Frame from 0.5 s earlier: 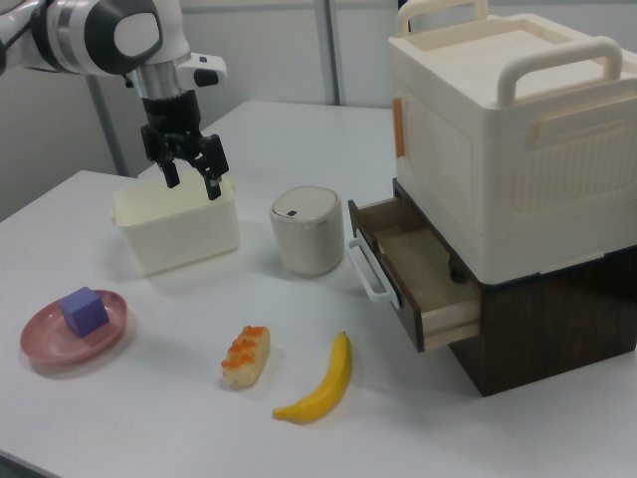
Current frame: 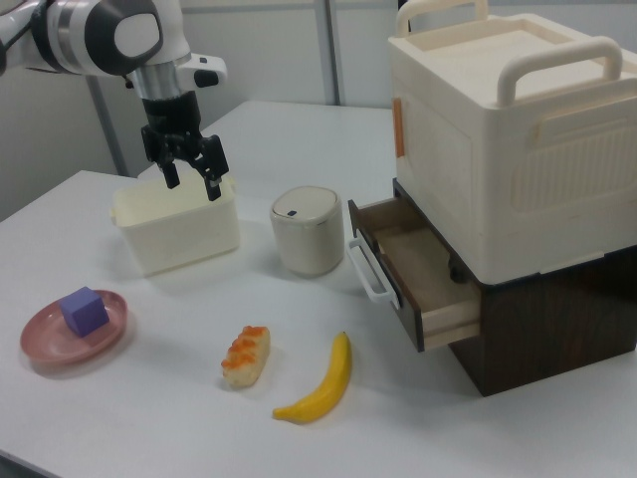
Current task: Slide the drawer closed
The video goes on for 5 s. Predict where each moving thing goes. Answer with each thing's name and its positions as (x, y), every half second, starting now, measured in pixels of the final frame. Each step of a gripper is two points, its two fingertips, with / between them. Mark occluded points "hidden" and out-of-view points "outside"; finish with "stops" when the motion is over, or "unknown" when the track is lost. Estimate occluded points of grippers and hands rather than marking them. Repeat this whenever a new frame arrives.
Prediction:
gripper: (216, 199)/(178, 189) (214, 205)/(176, 194) (171, 222)/(133, 215) (118, 252)/(81, 243) (107, 292)/(74, 282) (101, 308)/(68, 299) (108, 297)/(76, 286) (179, 252)/(143, 244) (214, 208)/(176, 199) (223, 198)/(187, 192) (210, 202)/(205, 201)

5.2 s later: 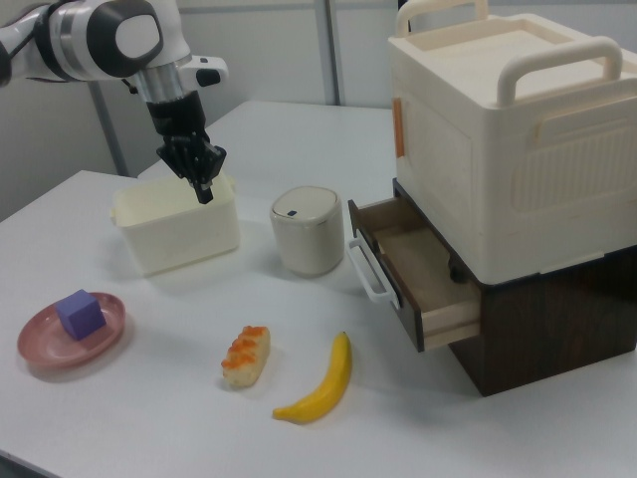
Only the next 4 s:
dark wooden drawer with white handle: (428, 265) (428, 265) (428, 265) (437, 262) (452, 258) (465, 255) (477, 252) stops
gripper: (208, 202)/(208, 202) (242, 226)/(242, 226) (301, 272)/(301, 272) (348, 273)/(348, 272) (374, 265)/(373, 264) (397, 258)/(397, 258) (406, 260)/(406, 260) (353, 248)/(353, 248) (274, 224)/(272, 223)

